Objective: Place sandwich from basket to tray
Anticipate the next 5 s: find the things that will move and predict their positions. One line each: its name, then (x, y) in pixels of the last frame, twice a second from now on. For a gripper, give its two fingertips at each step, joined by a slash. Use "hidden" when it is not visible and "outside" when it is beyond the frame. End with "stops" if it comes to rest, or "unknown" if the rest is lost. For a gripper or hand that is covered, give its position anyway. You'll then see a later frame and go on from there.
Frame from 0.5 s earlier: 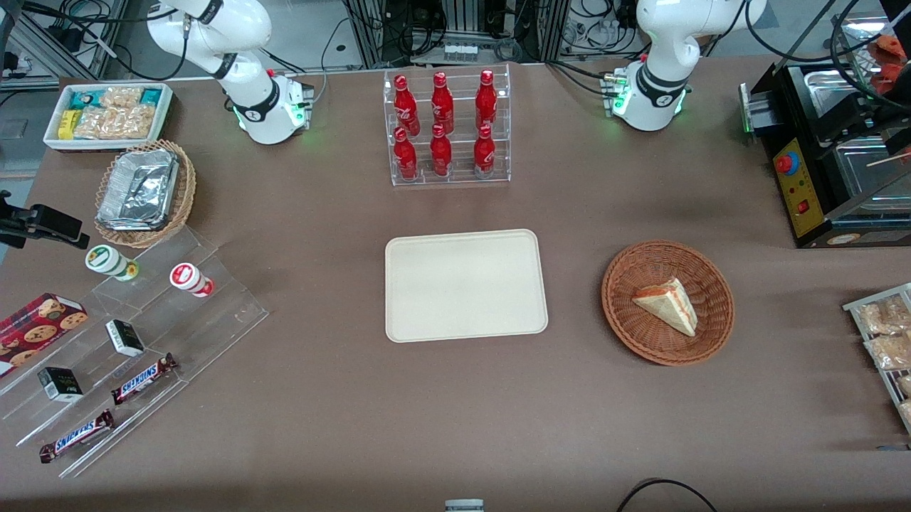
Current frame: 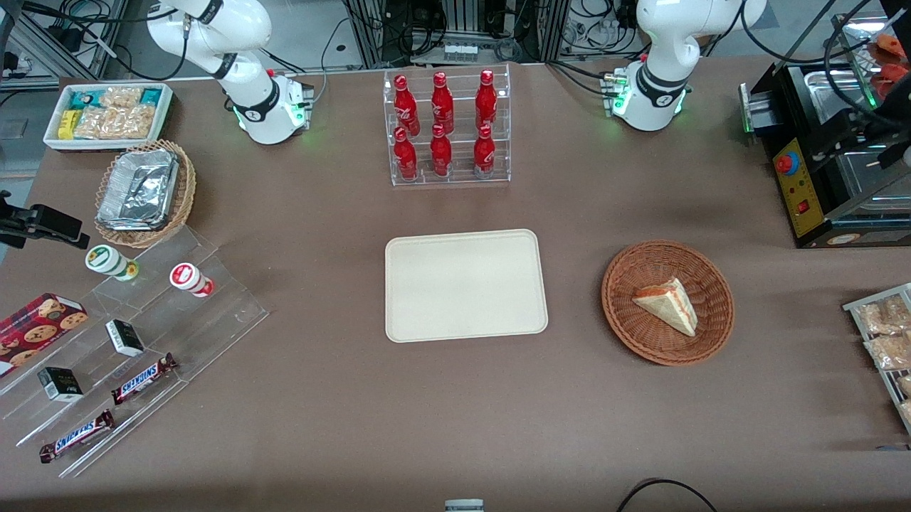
triangular sandwich: (668, 304) (668, 304) (668, 304) (668, 304) (668, 304) (669, 304) (686, 293) (609, 290) (531, 285) (470, 280) (459, 282)
gripper: (809, 166)/(877, 162) (764, 235)/(821, 232) (713, 276)/(755, 261) (677, 295)/(704, 269) (663, 305)/(686, 279) (664, 300)/(674, 288) (687, 281)/(693, 276) (606, 264)/(613, 261) (515, 256)/(523, 254) (465, 256)/(471, 256) (457, 265)/(463, 265)

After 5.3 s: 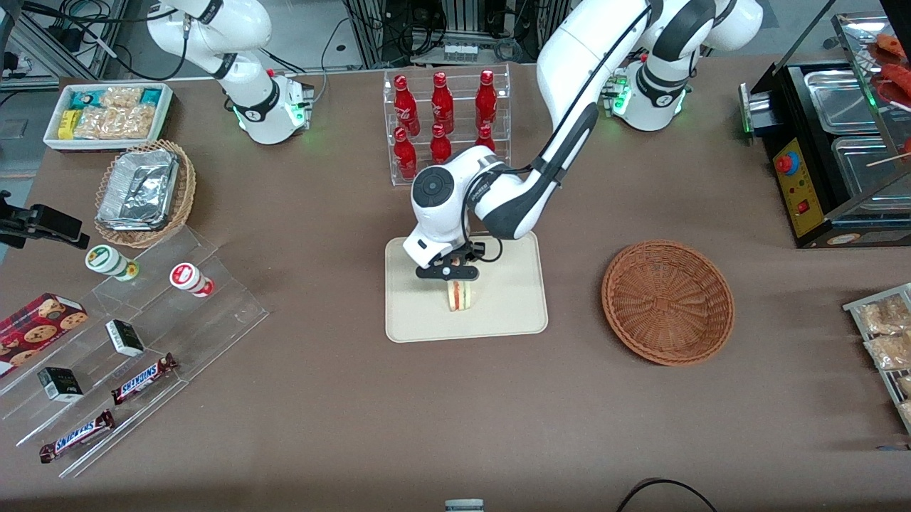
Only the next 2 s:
gripper: (453, 264)/(463, 264) (438, 251)/(476, 250) (495, 242)/(545, 232) (610, 240)/(667, 232) (731, 218)/(793, 213)

